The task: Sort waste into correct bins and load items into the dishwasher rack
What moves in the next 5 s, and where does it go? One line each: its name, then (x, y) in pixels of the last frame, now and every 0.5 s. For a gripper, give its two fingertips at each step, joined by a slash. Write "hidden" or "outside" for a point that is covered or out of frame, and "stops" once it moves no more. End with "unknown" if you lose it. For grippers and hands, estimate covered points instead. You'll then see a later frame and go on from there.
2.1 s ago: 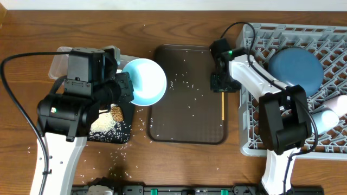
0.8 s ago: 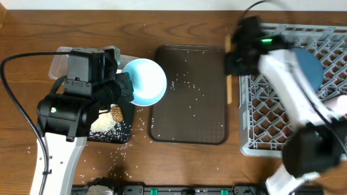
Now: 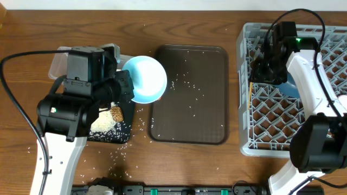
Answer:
small light blue bowl: (144, 79) (144, 76) (148, 79) (161, 79) (170, 78) (205, 68) hidden hidden (275, 66) stops
robot's left gripper: (128, 80)/(128, 80) (128, 77)/(128, 77) (133, 83)/(133, 82) (145, 80)/(146, 80) (153, 78)/(154, 78) (142, 74)/(170, 77) (120, 74)/(153, 75) (121, 75)/(153, 76) stops
robot's right gripper: (251, 79)/(262, 80) (193, 66)/(207, 62) (173, 70)/(185, 65) (176, 76)/(180, 74) (181, 72)/(181, 72) (226, 63)/(226, 63) (295, 63)/(295, 63) (305, 59)/(305, 59) (286, 60)/(286, 60) (287, 58)/(287, 58) (289, 58)/(289, 58)

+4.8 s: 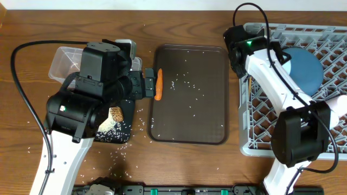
small light blue bowl: (276, 66) (270, 67) (262, 71) (254, 75) (252, 77) stops
robot's left gripper: (123, 75)/(155, 76) (123, 75)/(155, 76) (123, 75)/(154, 76) (123, 75)/(154, 76) (123, 75)/(154, 76) (123, 75)/(154, 76) (123, 76)/(154, 77) (123, 84)/(154, 87) (154, 84)/(172, 88) (156, 88)/(170, 91) (156, 87)/(168, 90)
robot's right gripper: (289, 58)/(289, 58) (282, 57)/(282, 57) (278, 59)/(278, 59) (253, 67)/(258, 58) (234, 75)/(247, 60) (201, 77)/(222, 65) (164, 80)/(180, 76) (194, 56)/(213, 56) (273, 40)/(307, 46) (270, 50)/(305, 58) (270, 51)/(305, 58)

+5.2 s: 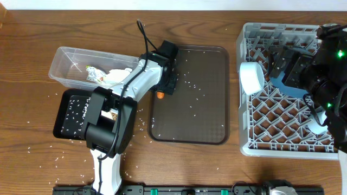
orange carrot: (162, 83) (143, 89) (124, 95) (106, 104) (105, 112) (103, 119) (102, 124) stops
robot's left gripper: (157, 87)/(168, 90) (162, 91)/(167, 92) (144, 99)/(150, 99) (100, 112)/(105, 109) (93, 124)/(110, 106) (96, 87)/(122, 81) (82, 94)/(117, 92) stops
robot's right gripper: (270, 51)/(305, 59) (270, 53)/(305, 60) (270, 52)/(305, 59) (270, 52)/(305, 59) (270, 51)/(305, 59) (270, 52)/(305, 59) (270, 52)/(305, 59) (272, 84)/(309, 90) (290, 74)/(336, 73) (258, 108)/(291, 106) (251, 111)/(281, 109)

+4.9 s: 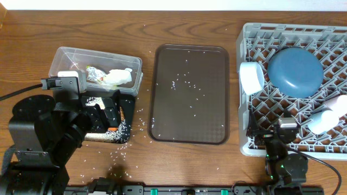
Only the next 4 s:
robot's left gripper: (82, 94)/(118, 93) (82, 94)/(118, 93) (82, 94)/(118, 93) (77, 93)/(115, 98) (86, 115)/(121, 121) (103, 111)/(132, 116) stops

